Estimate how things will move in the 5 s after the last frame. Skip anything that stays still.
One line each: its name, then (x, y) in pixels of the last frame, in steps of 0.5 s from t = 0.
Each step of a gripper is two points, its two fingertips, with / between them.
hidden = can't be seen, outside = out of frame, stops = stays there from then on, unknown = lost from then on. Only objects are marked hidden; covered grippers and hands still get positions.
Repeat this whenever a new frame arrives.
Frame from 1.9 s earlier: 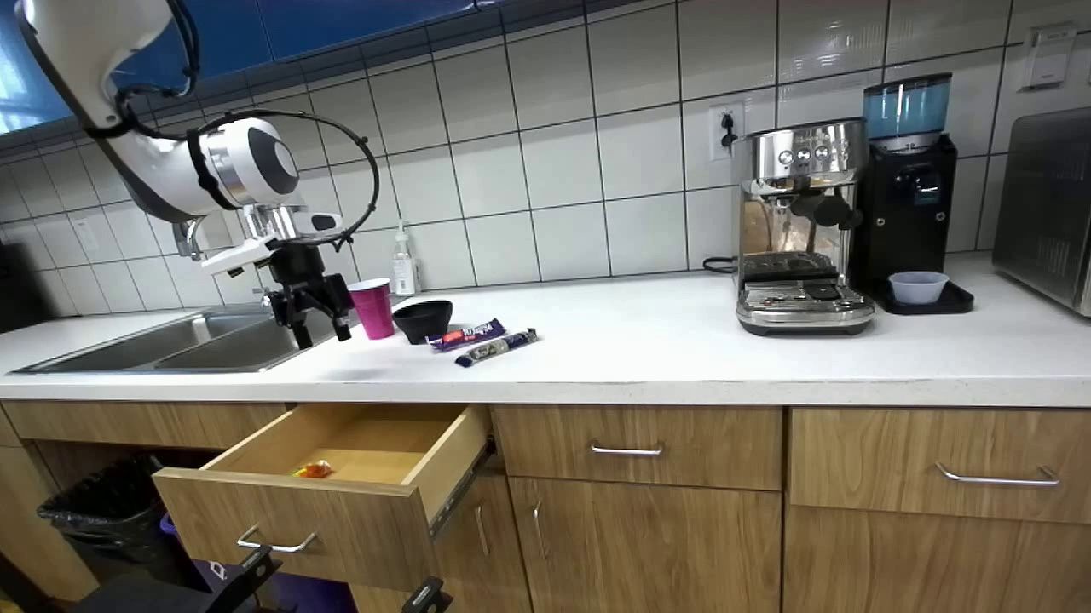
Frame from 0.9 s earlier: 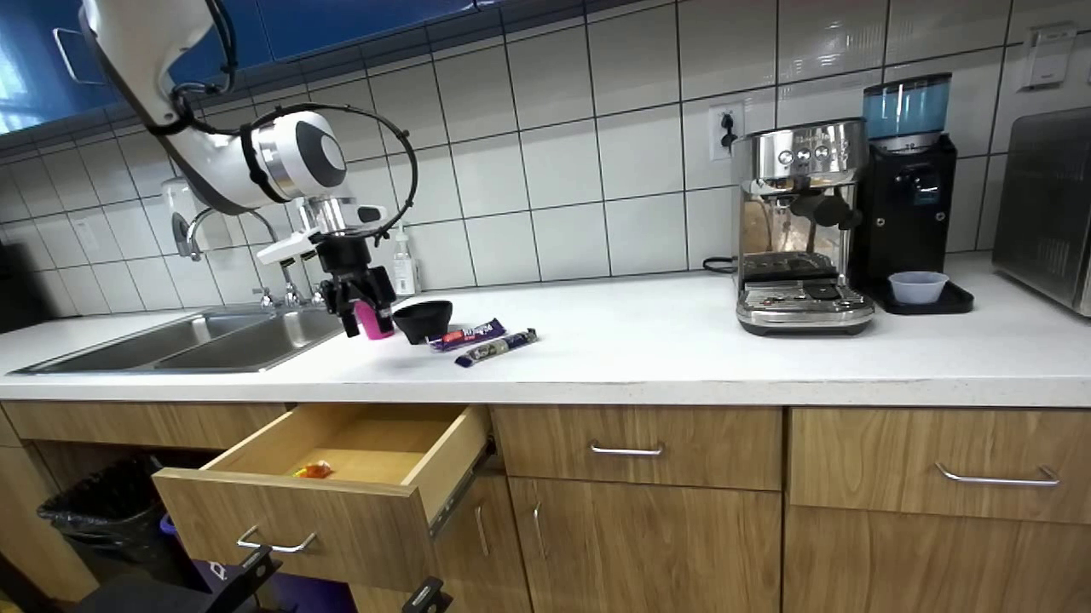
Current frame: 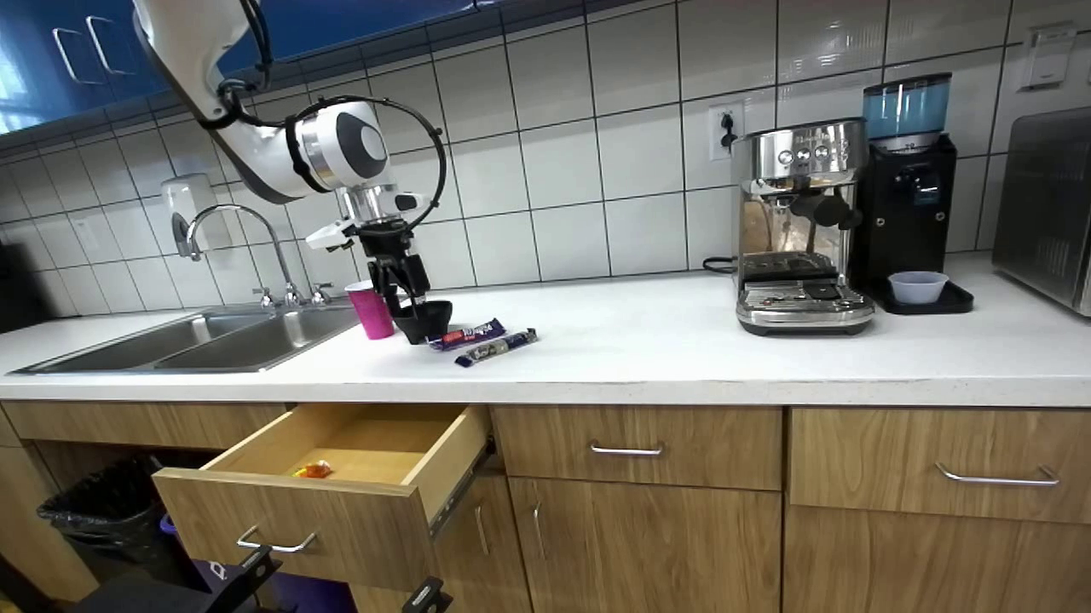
purple protein bar: (467, 335) (467, 335) (467, 335) (467, 335) (467, 335) (467, 335) (467, 335) (466, 333) (466, 330) (459, 329) (446, 329)
gripper: (422, 318)/(397, 317) (440, 315)/(420, 310) (456, 316)/(440, 308) (465, 321)/(451, 311) (471, 328)/(459, 316) (473, 336)/(462, 323) (476, 342)/(467, 330) (475, 342)/(471, 337) (473, 335)/(471, 332) (472, 339)/(470, 336) (466, 342)/(464, 338)

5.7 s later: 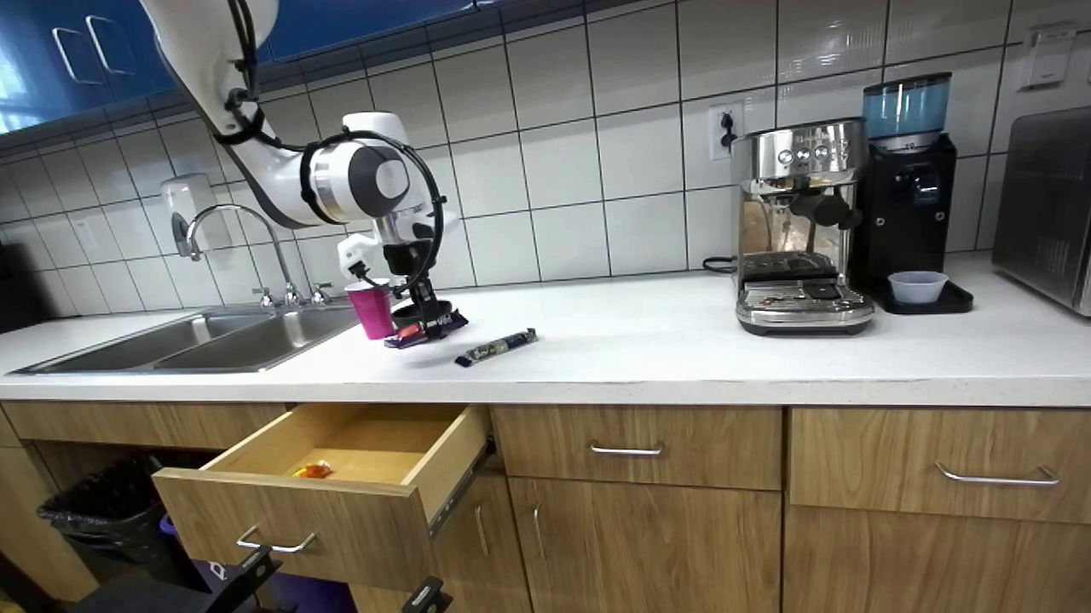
purple protein bar: (426, 330) (387, 355) (347, 380) (312, 404) (302, 421) (309, 438) (339, 475) stops
gripper: (435, 337)/(433, 333) (395, 357)/(392, 354) (356, 385)/(354, 382) (321, 412)/(319, 408) (314, 424)/(313, 419) (316, 440)/(315, 434) (313, 442)/(310, 426) (309, 424)/(302, 399) (311, 398)/(301, 374) (337, 373)/(324, 352) (345, 366)/(331, 345)

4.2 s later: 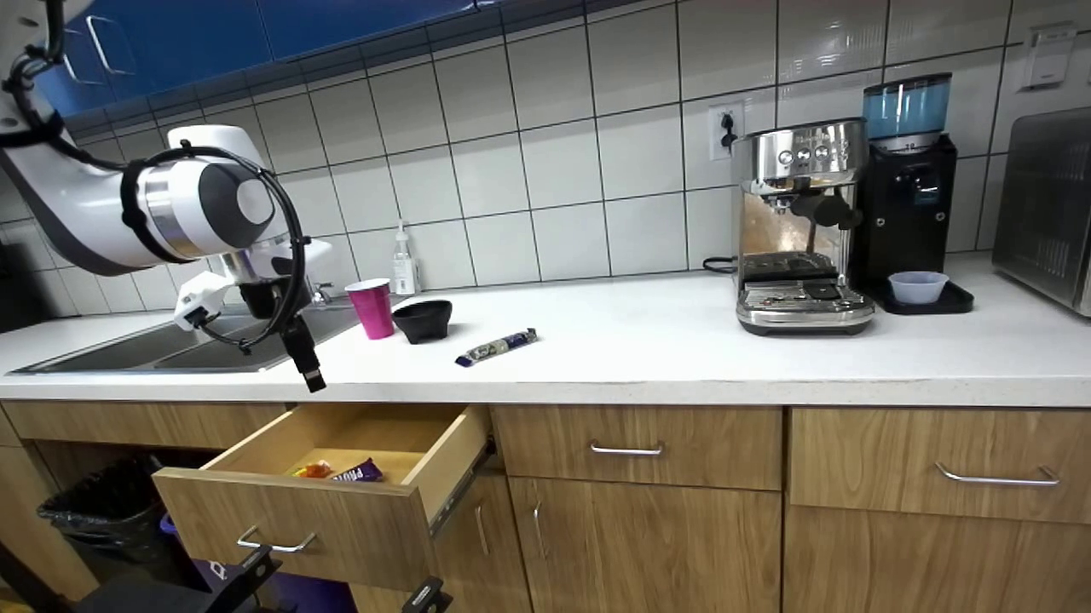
gripper: (317, 389)/(307, 366) (346, 366)/(332, 345) (345, 366)/(331, 346) (348, 367)/(333, 346) (368, 364)/(349, 345) (390, 355)/(368, 337) (408, 337)/(385, 320) (432, 328)/(411, 310) (463, 324)/(441, 307) (485, 325)/(464, 309) (496, 334)/(476, 318)

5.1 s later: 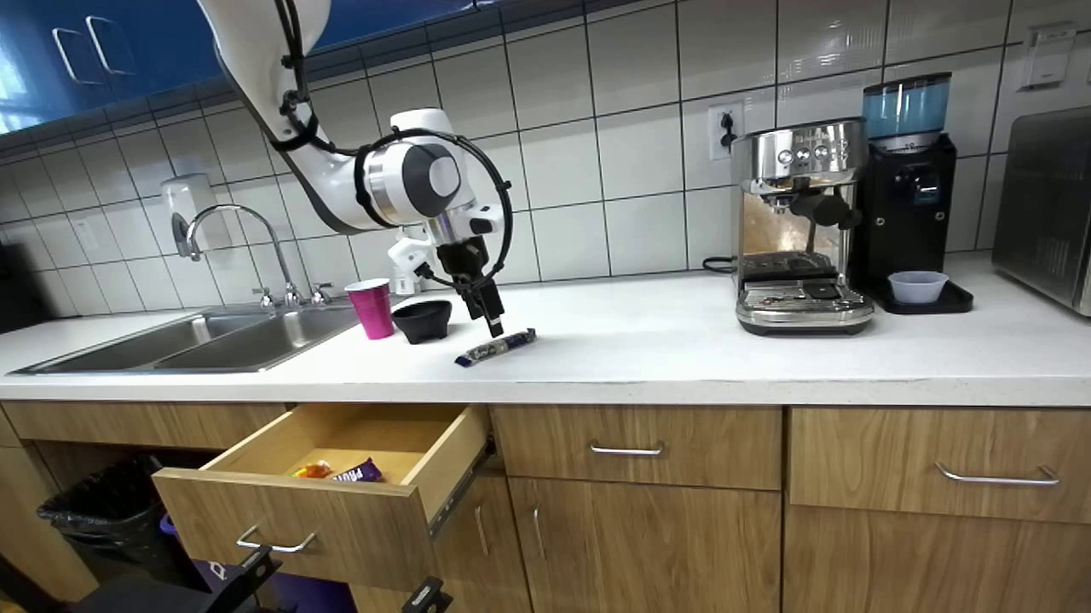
slim blue and silver snack bar: (496, 347) (496, 347) (496, 347) (496, 347) (496, 345) (489, 339) (470, 337) (443, 343) (413, 357) (387, 371) (365, 384)
gripper: (497, 336)/(477, 320) (502, 342)/(483, 326) (507, 349)/(488, 334) (506, 353)/(493, 343) (504, 351)/(498, 346) (499, 345)/(493, 341) (482, 341)/(476, 337) (454, 347)/(447, 342) (423, 360)/(416, 355) (396, 376)/(391, 370) (374, 389)/(372, 381)

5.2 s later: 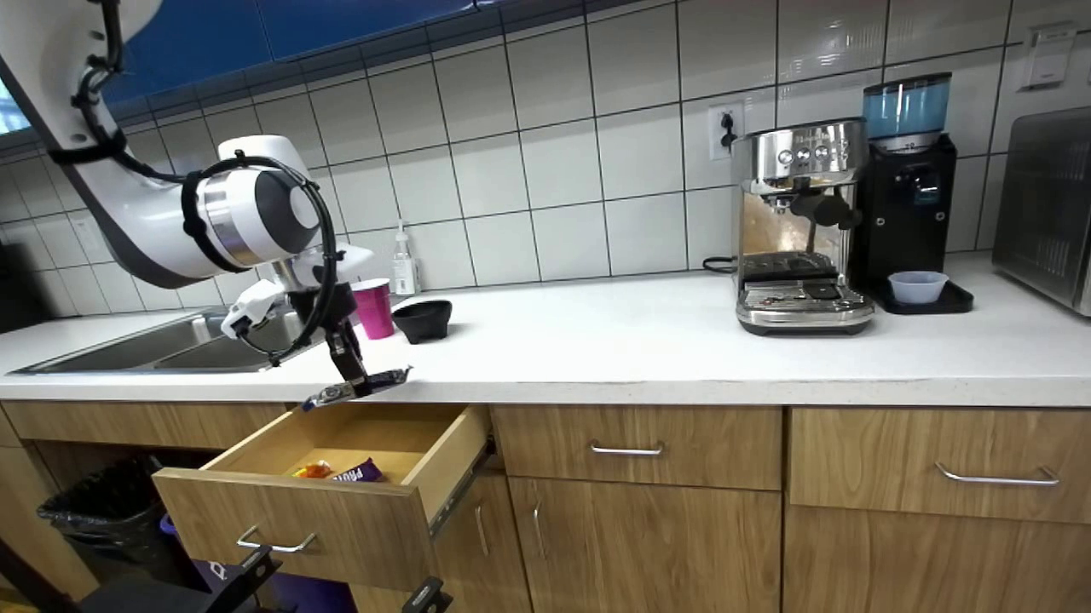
slim blue and silver snack bar: (356, 388) (337, 395) (335, 401) (335, 409) (353, 442) (367, 460) stops
gripper: (364, 394)/(363, 386) (344, 401)/(344, 392) (333, 406)/(336, 396) (335, 416)/(341, 405) (342, 426)/(349, 415) (338, 429)/(355, 401) (331, 424)/(349, 393) (314, 419)/(327, 390) (296, 422)/(305, 397) (272, 427)/(278, 410) (250, 447)/(251, 439)

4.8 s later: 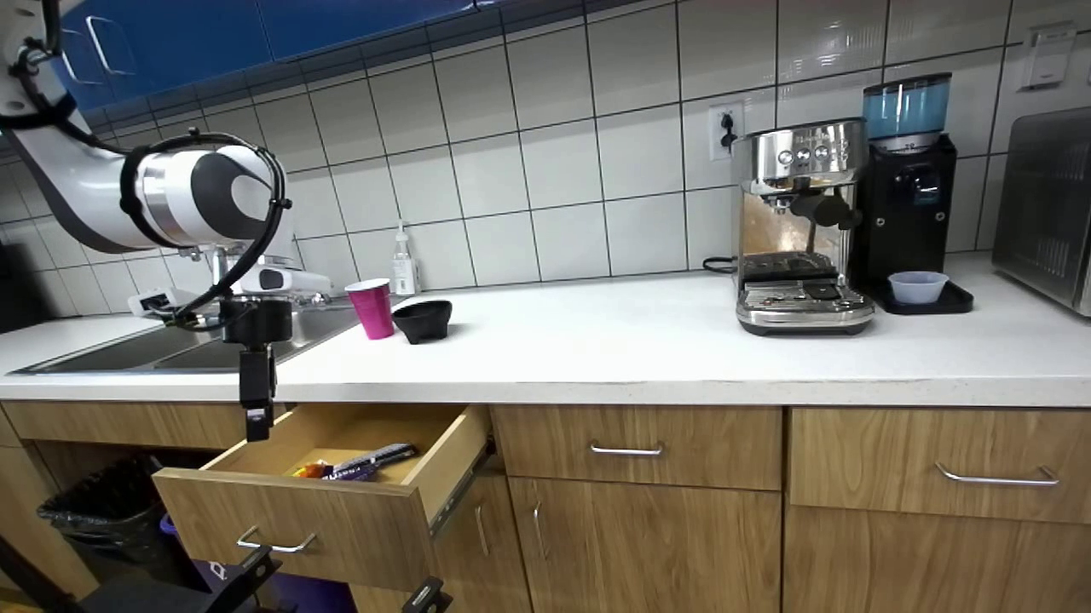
purple protein bar: (343, 477) (343, 477) (343, 477) (343, 476) (343, 475) (348, 470) (360, 459) (368, 451) hidden hidden hidden
slim blue and silver snack bar: (375, 460) (375, 460) (375, 460) (376, 460) (376, 460) (381, 456) (391, 447) (401, 438) (411, 430) (418, 424) hidden
wooden drawer with metal handle: (326, 489) (326, 489) (326, 489) (326, 489) (327, 489) (333, 484) (345, 475) (357, 465) (369, 456) (381, 446) (389, 439)
gripper: (259, 439)/(263, 427) (238, 457)/(233, 452) (233, 478)/(219, 475) (234, 501)/(218, 497) (254, 511)/(235, 505) (283, 504)/(262, 497) (301, 491)/(280, 483) (320, 477)/(300, 468) (344, 459)/(320, 454) (363, 444)/(338, 441) (379, 434)/(353, 431)

